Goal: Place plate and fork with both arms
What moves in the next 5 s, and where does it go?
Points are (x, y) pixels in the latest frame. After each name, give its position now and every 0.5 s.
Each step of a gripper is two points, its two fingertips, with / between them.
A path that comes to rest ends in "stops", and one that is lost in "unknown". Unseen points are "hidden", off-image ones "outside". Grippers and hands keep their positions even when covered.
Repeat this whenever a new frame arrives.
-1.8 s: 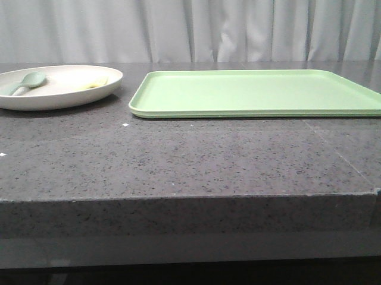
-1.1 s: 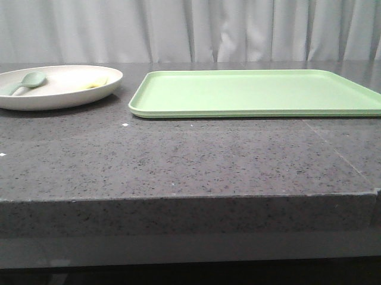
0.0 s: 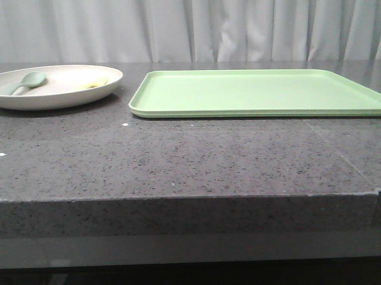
cream round plate: (55, 87) (55, 87) (55, 87) (55, 87) (55, 87) (55, 87) (55, 87) (55, 87) (58, 87) (67, 81) (107, 62)
yellow plastic fork: (92, 85) (92, 85) (92, 85) (92, 85) (92, 85) (92, 85) (92, 85) (92, 85) (94, 86) (103, 82) (145, 68)
pale green spoon: (23, 84) (23, 84) (23, 84) (23, 84) (23, 84) (23, 84) (23, 84) (23, 84) (27, 82) (36, 74) (78, 53)
robot's left gripper: outside outside outside outside outside outside outside outside outside outside (41, 59)/(43, 58)

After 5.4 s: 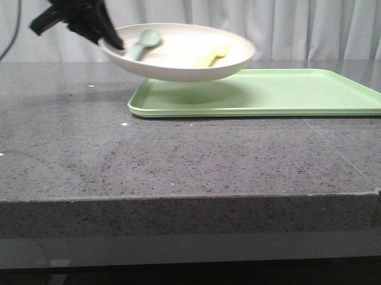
cream round plate: (177, 52) (204, 60) (231, 68) (257, 76) (259, 85) stops
yellow plastic fork: (213, 56) (236, 64) (260, 72) (283, 80) (285, 85) stops
pale green spoon: (143, 45) (167, 54) (192, 63) (216, 73) (217, 80) stops
robot's left gripper: (113, 51)/(115, 50) (162, 62)/(164, 61) (174, 87)/(176, 86) (193, 82)/(195, 80) (187, 89)/(210, 73) (130, 5)/outside outside outside outside stops
robot's right gripper: outside outside outside outside outside outside outside outside (301, 20)/(344, 24) (279, 64)/(317, 66) (280, 81)/(317, 83)

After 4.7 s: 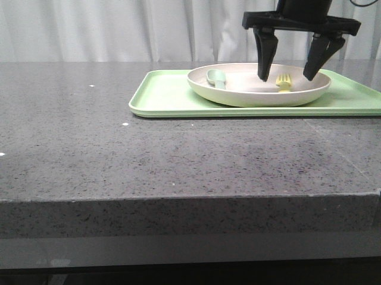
yellow plastic fork: (285, 85) (285, 85) (285, 85) (280, 85) (282, 83) (294, 32) (364, 22) (360, 71) (358, 92) stops
robot's right gripper: (279, 75)/(317, 77) (279, 90)/(316, 92) (285, 91)/(309, 92) (289, 91)/(301, 91) (292, 91)/(298, 91) (304, 38)/(311, 39) outside (379, 74)/outside (362, 97)/(370, 99) (371, 69)/outside outside

